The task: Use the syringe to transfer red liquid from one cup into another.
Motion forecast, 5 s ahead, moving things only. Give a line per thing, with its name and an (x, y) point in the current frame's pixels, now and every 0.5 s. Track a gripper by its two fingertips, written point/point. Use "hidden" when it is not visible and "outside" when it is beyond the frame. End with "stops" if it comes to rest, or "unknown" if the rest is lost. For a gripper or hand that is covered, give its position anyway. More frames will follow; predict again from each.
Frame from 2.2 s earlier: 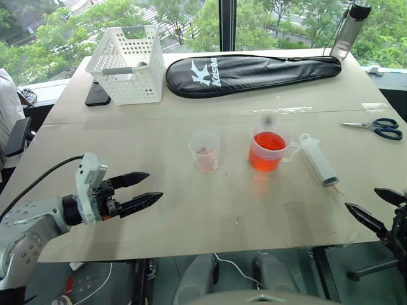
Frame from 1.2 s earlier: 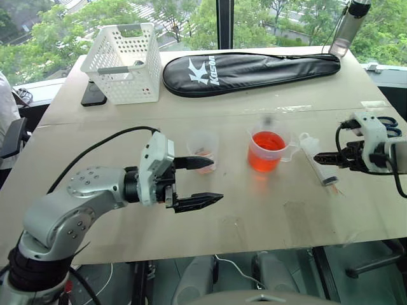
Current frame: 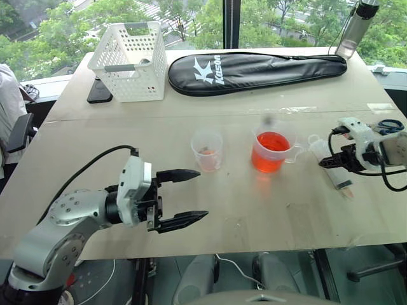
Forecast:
large clear plastic syringe: (331, 165) (316, 95) (294, 74) (281, 83) (271, 95) (262, 106) (259, 109) (262, 108) (264, 107) (265, 105) (264, 103)
left gripper: (201, 173)/(209, 212) (195, 127)/(208, 155) (204, 94)/(221, 115) (211, 87)/(229, 107) (216, 86)/(234, 105) (225, 78)/(244, 97) (247, 54)/(263, 78) (259, 57)/(267, 75) (266, 64)/(268, 72) (266, 60)/(269, 69) (266, 55)/(268, 64)
right gripper: (323, 159)/(318, 164) (322, 92)/(302, 97) (302, 73)/(280, 75) (290, 81)/(268, 83) (280, 93)/(259, 96) (270, 104)/(250, 107) (266, 105)/(247, 110) (269, 103)/(251, 108) stops

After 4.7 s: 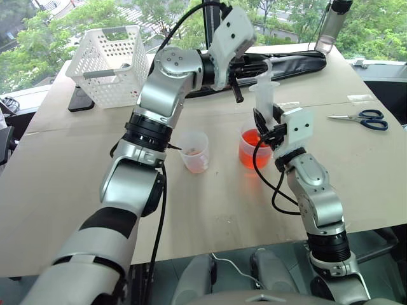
large clear plastic syringe: (265, 104) (264, 102) (264, 86) (259, 85) (255, 90) (256, 90) (257, 88) (259, 86) (259, 86) (254, 83) (215, 71)
left gripper: (266, 57)/(268, 67) (266, 53)/(268, 62) (245, 46)/(256, 58) (248, 74)/(260, 83) (256, 80)/(271, 88) (260, 81)/(274, 89) (262, 82)/(275, 91) (265, 84)/(276, 93) (264, 82)/(275, 91) (258, 78)/(269, 85) (218, 66)/(229, 70)
right gripper: (272, 104)/(254, 108) (271, 104)/(253, 108) (272, 91)/(252, 94) (267, 90)/(248, 96) (263, 92)/(244, 100) (264, 93)/(245, 100) (265, 92)/(247, 100) (267, 92)/(248, 100) (269, 90)/(244, 103) (288, 96)/(259, 112) (294, 91)/(264, 109)

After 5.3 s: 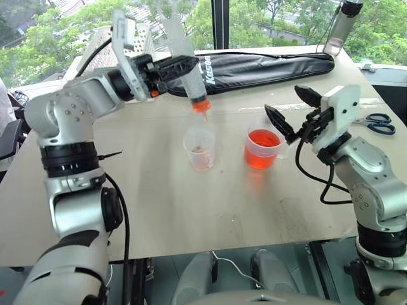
large clear plastic syringe: (186, 62) (195, 100) (195, 107) (197, 109) (199, 112) (199, 115) (200, 115) (200, 115) (199, 115) (198, 116) (199, 120)
left gripper: (189, 57)/(200, 60) (196, 95)/(207, 102) (198, 102)/(208, 110) (199, 103)/(210, 112) (201, 105)/(212, 115) (202, 108)/(213, 117) (203, 110)/(214, 119) (202, 110)/(213, 119) (201, 110)/(212, 119) (200, 111)/(211, 120) (201, 113)/(212, 122)
right gripper: (294, 86)/(265, 105) (251, 60)/(230, 79) (225, 52)/(208, 72) (215, 56)/(199, 74) (206, 58)/(194, 71) (205, 65)/(199, 75) (214, 67)/(202, 88) (208, 70)/(200, 83) (202, 72)/(198, 80) (198, 72)/(195, 81) (196, 77)/(194, 86)

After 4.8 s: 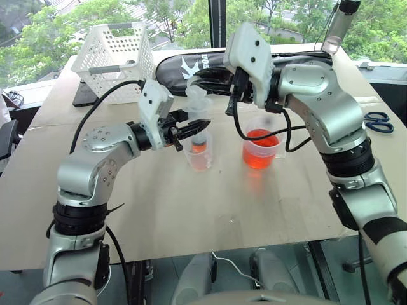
large clear plastic syringe: (198, 118) (200, 125) (202, 128) (203, 130) (202, 130) (193, 97) (139, 95) (142, 160) (158, 161) stops
left gripper: (200, 112)/(211, 121) (202, 115)/(214, 124) (204, 118)/(216, 127) (205, 120)/(218, 128) (205, 119)/(216, 127) (189, 93)/(201, 100) (132, 78)/(143, 81) (144, 144)/(153, 149) (171, 144)/(178, 151) (149, 142)/(165, 152) (130, 155)/(150, 167)
right gripper: (195, 73)/(193, 83) (198, 84)/(196, 92) (199, 90)/(198, 98) (200, 94)/(200, 102) (199, 93)/(198, 101) (209, 65)/(192, 100) (257, 98)/(244, 133) (285, 161)/(275, 200) (281, 161)/(268, 199) (319, 163)/(302, 194) (348, 170)/(329, 197)

